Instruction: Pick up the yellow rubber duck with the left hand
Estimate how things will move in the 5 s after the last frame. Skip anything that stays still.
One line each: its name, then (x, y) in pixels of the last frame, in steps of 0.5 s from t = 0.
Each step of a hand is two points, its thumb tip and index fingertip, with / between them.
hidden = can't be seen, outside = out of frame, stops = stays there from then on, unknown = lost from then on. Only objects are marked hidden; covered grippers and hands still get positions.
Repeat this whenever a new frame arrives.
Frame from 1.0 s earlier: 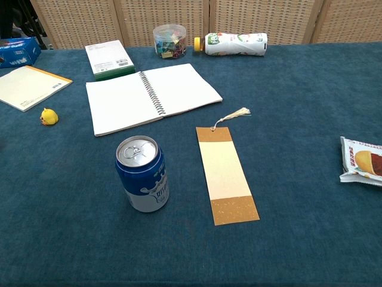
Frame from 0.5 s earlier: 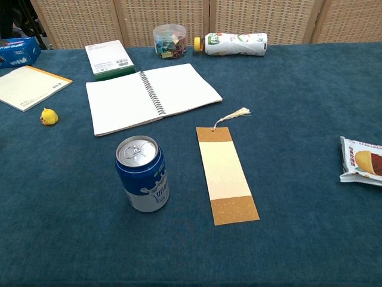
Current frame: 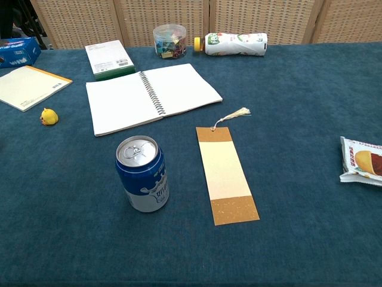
yellow rubber duck: (49, 117) (49, 117) (49, 117) (49, 117) (49, 117) (49, 117) (49, 117) (48, 117) (46, 118) (48, 110) (50, 106)
left robot hand: outside outside outside (11, 118)/(22, 93) (32, 120)/(38, 99) (41, 120)/(47, 101) (45, 121)/(50, 104) (48, 123)/(51, 109) (44, 123)/(46, 109) (45, 115)/(47, 101) (46, 111)/(48, 96)

